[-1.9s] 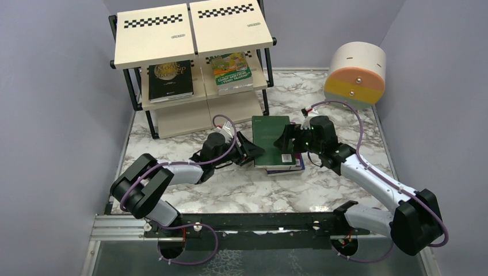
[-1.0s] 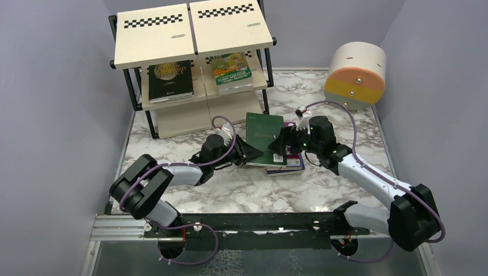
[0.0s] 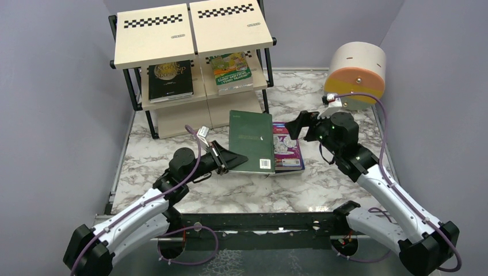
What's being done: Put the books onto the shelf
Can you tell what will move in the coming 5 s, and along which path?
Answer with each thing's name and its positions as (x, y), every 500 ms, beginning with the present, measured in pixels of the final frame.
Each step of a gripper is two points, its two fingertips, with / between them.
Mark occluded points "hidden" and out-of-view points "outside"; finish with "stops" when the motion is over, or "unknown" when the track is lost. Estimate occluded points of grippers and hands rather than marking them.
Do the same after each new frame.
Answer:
dark green book: (252, 142) (247, 128) (251, 107) (253, 91) (249, 81) (223, 71) (198, 69) (189, 72) (179, 76) (172, 80) (173, 82)
robot's left gripper: (247, 159)/(248, 158) (240, 147)/(241, 146) (248, 129)/(250, 128) (260, 113)/(261, 112) (253, 99)/(254, 97) (224, 84)/(225, 82) (198, 82)/(198, 79) (188, 85)/(187, 83) (175, 87)/(174, 85) (172, 95)/(171, 93) (172, 97)/(171, 95)
robot's right gripper: (287, 123)/(307, 121) (288, 124)/(308, 121) (290, 124)/(310, 121) (290, 124)/(310, 121) (293, 124)/(313, 120) (291, 124)/(311, 120) (288, 125)/(308, 121) (282, 125)/(302, 120) (264, 113)/(280, 104) (237, 109)/(252, 97) (233, 110)/(248, 98)

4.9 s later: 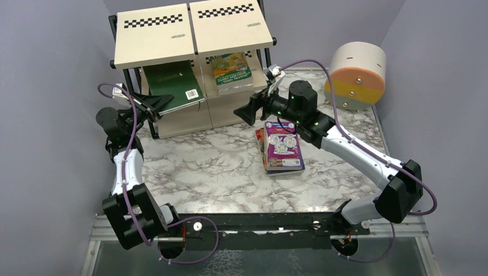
robot's left gripper: (172, 96)/(171, 94) (172, 98)/(172, 96) (174, 101)/(171, 94) (177, 109)/(173, 101) (179, 113)/(176, 107) (178, 113)/(177, 109) (177, 111)/(175, 107) (173, 110)/(172, 107) (172, 109)/(170, 107) (168, 103)/(166, 101) (165, 98)/(164, 96)
robot's right gripper: (234, 111)/(249, 99) (230, 112)/(245, 99) (228, 112)/(242, 99) (225, 113)/(239, 100) stops

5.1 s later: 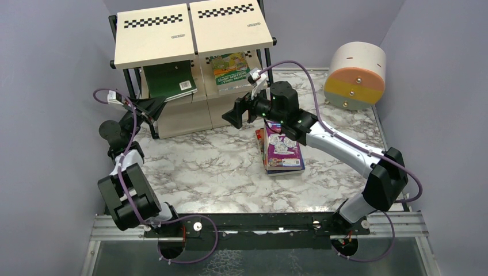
robot's left gripper: (165, 97)/(164, 95) (166, 98)/(165, 96) (166, 99)/(163, 94) (167, 104)/(162, 97) (164, 104)/(159, 97) (163, 102)/(157, 96) (163, 102)/(157, 96) (162, 102)/(155, 96) (160, 102)/(153, 96) (157, 101)/(150, 95) (156, 99)/(148, 93)
robot's right gripper: (222, 116)/(236, 103) (221, 115)/(236, 101) (220, 113)/(234, 100) (204, 108)/(218, 93) (191, 104)/(205, 91) (186, 101)/(201, 89) (185, 102)/(200, 90) (181, 104)/(195, 92) (179, 106)/(193, 93) (176, 105)/(190, 92) (175, 105)/(189, 92)

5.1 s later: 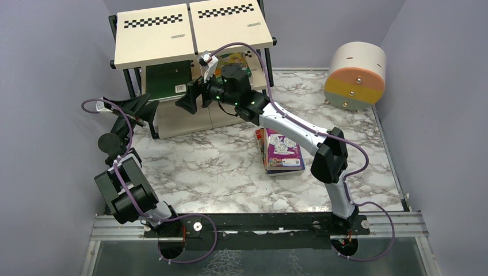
robot's left gripper: (156, 99)/(148, 93) (155, 98)/(148, 92) (155, 97)/(147, 91) (155, 97)/(147, 91) (155, 96)/(148, 90) (157, 95)/(151, 89) (158, 94)/(151, 88) (160, 97)/(152, 91) (169, 105)/(163, 100) (204, 114)/(204, 109) (255, 142)/(262, 136)
robot's right gripper: (175, 104)/(189, 91) (175, 104)/(189, 91) (175, 104)/(189, 91) (175, 105)/(188, 91) (175, 104)/(189, 91) (179, 106)/(194, 94) (182, 103)/(198, 91) (183, 104)/(199, 92) (199, 110)/(216, 97) (257, 118)/(280, 110) (285, 142)/(309, 142)

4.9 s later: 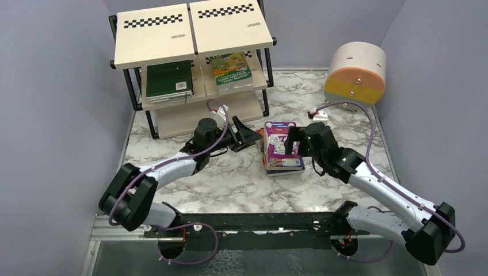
purple book: (283, 145) (283, 145) (283, 145) (282, 145) (280, 144) (274, 143) (271, 142) (268, 141) (263, 139) (274, 106) (249, 58)
robot's left gripper: (255, 141)/(261, 136) (259, 150)/(267, 145) (260, 155)/(269, 150) (260, 156)/(268, 151) (260, 158)/(269, 153) (259, 160)/(268, 155) (259, 162)/(267, 158) (261, 160)/(263, 158) (258, 156)/(260, 154) (268, 127)/(270, 126) (255, 63)/(258, 61)
robot's right gripper: (285, 142)/(308, 142) (287, 151)/(308, 153) (279, 152)/(299, 153) (285, 152)/(306, 154) (279, 154)/(298, 154) (272, 155)/(289, 154) (267, 155)/(284, 152) (269, 153)/(286, 150) (285, 136)/(306, 135) (294, 125)/(316, 123) (296, 123)/(318, 120)

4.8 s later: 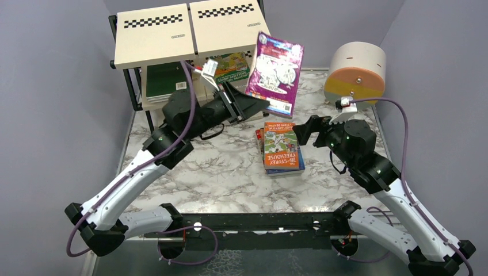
purple book: (274, 75) (219, 38) (167, 5) (153, 1) (148, 7) (149, 15) (156, 27) (159, 37) stops
robot's left gripper: (266, 103)/(268, 102) (230, 21)/(233, 19) (165, 27)/(164, 22) (156, 20)/(155, 15) (149, 32)/(148, 26) (149, 37)/(148, 31) (155, 49)/(153, 38) (159, 61)/(157, 48) (156, 73)/(154, 59) (159, 77)/(156, 63) (154, 61)/(151, 47)
robot's right gripper: (295, 125)/(317, 123) (295, 123)/(316, 119) (285, 125)/(305, 119) (275, 122)/(293, 114) (268, 119)/(286, 110) (266, 120)/(283, 110) (265, 120)/(282, 110) (264, 120)/(280, 110) (264, 121)/(279, 110) (263, 121)/(278, 111) (259, 122)/(275, 112)

